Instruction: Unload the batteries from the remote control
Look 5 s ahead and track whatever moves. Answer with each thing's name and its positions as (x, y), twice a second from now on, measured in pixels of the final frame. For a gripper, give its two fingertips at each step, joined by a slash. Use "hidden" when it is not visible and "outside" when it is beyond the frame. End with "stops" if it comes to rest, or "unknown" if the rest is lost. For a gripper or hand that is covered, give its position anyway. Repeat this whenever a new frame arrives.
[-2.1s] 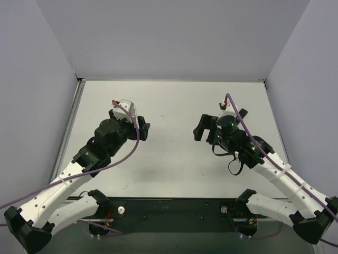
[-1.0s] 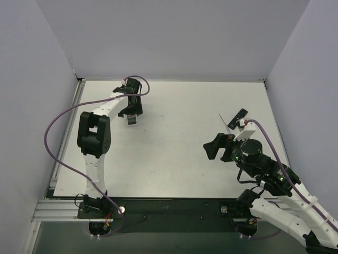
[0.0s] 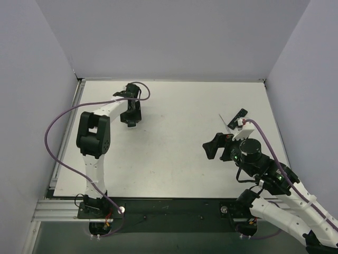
white remote control: (132, 115) (143, 132) (155, 148) (167, 164) (166, 157) (166, 148) (164, 142) (159, 143) (160, 142) (159, 141) (158, 139)
robot's left gripper: (127, 123)/(137, 122) (154, 147)/(162, 145) (161, 165)/(166, 162) (160, 169)/(165, 167) (159, 170)/(164, 168) (152, 140)/(158, 139) (148, 136)/(153, 137) (160, 140)/(161, 141) (160, 139)/(161, 139) (159, 140)/(160, 139) (157, 137)/(158, 137)
robot's right gripper: (203, 145)/(222, 143) (195, 147)/(213, 145) (185, 157)/(197, 142) (173, 163)/(176, 144) (170, 168)/(169, 155) (166, 162)/(167, 158) (163, 147)/(165, 146) (158, 149)/(160, 148) (165, 149)/(172, 148) (164, 146)/(170, 149) (164, 146)/(167, 147)

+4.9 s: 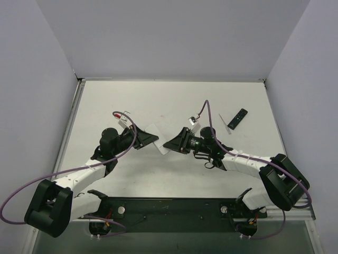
white remote control: (157, 139) (158, 141) (159, 145) (157, 144) (157, 143) (157, 143) (155, 143) (154, 148) (157, 154) stops
white battery cover: (163, 149) (164, 150) (164, 154) (163, 152) (163, 151) (164, 153) (169, 156) (178, 160) stops
robot's left gripper: (157, 137)/(158, 137) (157, 139)/(158, 138) (158, 143)/(159, 143) (155, 143)/(156, 142) (156, 141)/(157, 141) (156, 141)/(157, 141) (154, 140)/(155, 139) (152, 146)/(153, 145) (156, 151)/(158, 150) (150, 155)/(159, 151) (141, 144)/(153, 141)
robot's right gripper: (164, 145)/(166, 146) (165, 147)/(168, 148) (167, 152)/(171, 154) (169, 153)/(174, 156) (165, 153)/(169, 156) (166, 152)/(167, 154) (170, 155)/(171, 156) (181, 159)/(187, 162) (215, 132)/(225, 137) (236, 124)/(246, 130) (234, 118)/(243, 124)

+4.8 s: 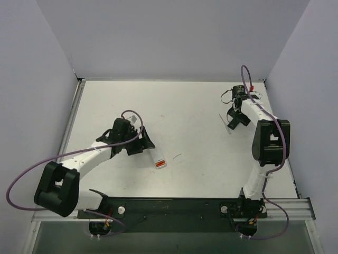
black remote control: (238, 119) (238, 119) (238, 119) (238, 110) (182, 139) (174, 143) (167, 147) (163, 150) (164, 149) (165, 149) (177, 142)
robot's left gripper: (142, 151)/(154, 146) (139, 145)/(151, 143) (139, 145)/(150, 143) (141, 143)/(150, 142) (149, 136)/(157, 134) (156, 138)/(163, 135) (161, 138)/(161, 138) (159, 141)/(160, 140) (159, 141)/(160, 141) (158, 141)/(160, 139) (150, 135)/(158, 131)
robot's right gripper: (235, 118)/(245, 125) (232, 120)/(241, 126) (235, 121)/(240, 125) (233, 112)/(240, 116) (180, 145)/(186, 144) (168, 155)/(173, 153) (167, 158)/(173, 155) (165, 161)/(175, 153) (167, 161)/(173, 156) (170, 158)/(172, 156) (179, 153)/(181, 152)

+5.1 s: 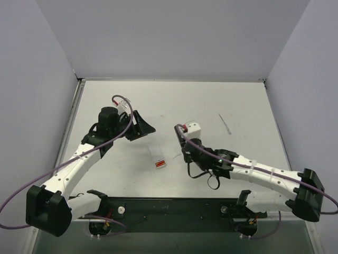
black remote control: (181, 140) (173, 143) (165, 144) (164, 144) (165, 144) (166, 144) (167, 145) (168, 147) (168, 148) (168, 149) (167, 145)
black battery cover: hidden (177, 154) (169, 156) (168, 155) (169, 155) (170, 155) (170, 156) (171, 158) (171, 159) (172, 159) (170, 155)
robot's left gripper: (147, 133)/(155, 130) (154, 133)/(159, 132) (162, 138)/(165, 137) (165, 135)/(165, 135) (166, 136)/(166, 136) (167, 136)/(167, 136) (167, 137)/(167, 137) (168, 140)/(168, 140) (168, 141)/(169, 140) (168, 141)/(169, 141) (167, 137)/(167, 136)
robot's right gripper: (183, 150)/(185, 149) (176, 150)/(177, 150) (169, 151)/(170, 150) (168, 150)/(169, 150) (167, 149)/(171, 152) (164, 146)/(166, 149) (166, 148)/(167, 150) (166, 151)/(168, 153) (167, 152)/(168, 154) (167, 153)/(168, 155) (169, 159)/(172, 161)

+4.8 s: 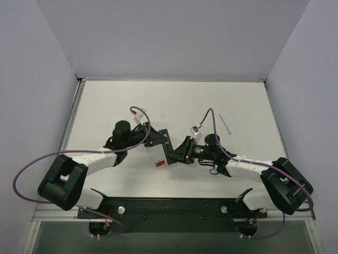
black remote control: (167, 147) (165, 140) (164, 140) (163, 140) (164, 143) (161, 142) (161, 140) (162, 140) (163, 144) (163, 145) (162, 143)
black battery cover: (170, 157) (170, 151) (168, 150) (168, 150) (168, 154) (166, 152) (166, 150) (166, 150) (168, 154) (168, 155) (166, 153)
robot's left gripper: (168, 139)/(169, 139) (165, 131)/(166, 131) (163, 132)/(164, 132) (163, 133)/(164, 133) (163, 135)/(163, 135) (162, 136)/(162, 136) (160, 132)/(161, 132) (161, 133)/(162, 132) (162, 136)/(163, 136) (164, 140)/(164, 140) (162, 136)/(163, 135)
robot's right gripper: (168, 156)/(170, 158) (169, 159)/(175, 164) (165, 146)/(171, 153) (166, 144)/(169, 148) (168, 147)/(169, 149) (169, 153)/(172, 156) (167, 150)/(173, 157) (163, 144)/(168, 151) (165, 149)/(166, 151) (166, 153)/(167, 155) (169, 156)/(171, 160)

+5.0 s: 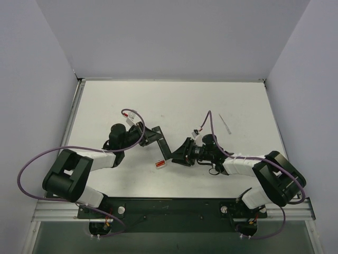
black remote control: (162, 143) (163, 141) (161, 140) (160, 139) (163, 140) (178, 149) (187, 154) (190, 155) (192, 157) stops
black battery cover: (166, 153) (167, 151) (170, 149) (174, 146) (177, 143) stops
robot's left gripper: (162, 136)/(162, 135) (162, 134)/(163, 133) (162, 133)/(162, 133) (158, 132)/(159, 131) (160, 127)/(161, 126) (177, 141)/(178, 140) (193, 149)/(194, 149) (195, 151)/(200, 151) (183, 142)/(193, 141) (160, 136)/(170, 135) (144, 141)/(155, 141)
robot's right gripper: (169, 157)/(172, 160) (171, 156)/(173, 160) (171, 154)/(172, 155) (177, 157)/(177, 158) (184, 154)/(190, 158) (197, 153)/(210, 161) (204, 155)/(219, 162) (207, 153)/(222, 160) (216, 134)/(234, 140) (229, 127)/(240, 130) (226, 129)/(235, 131)

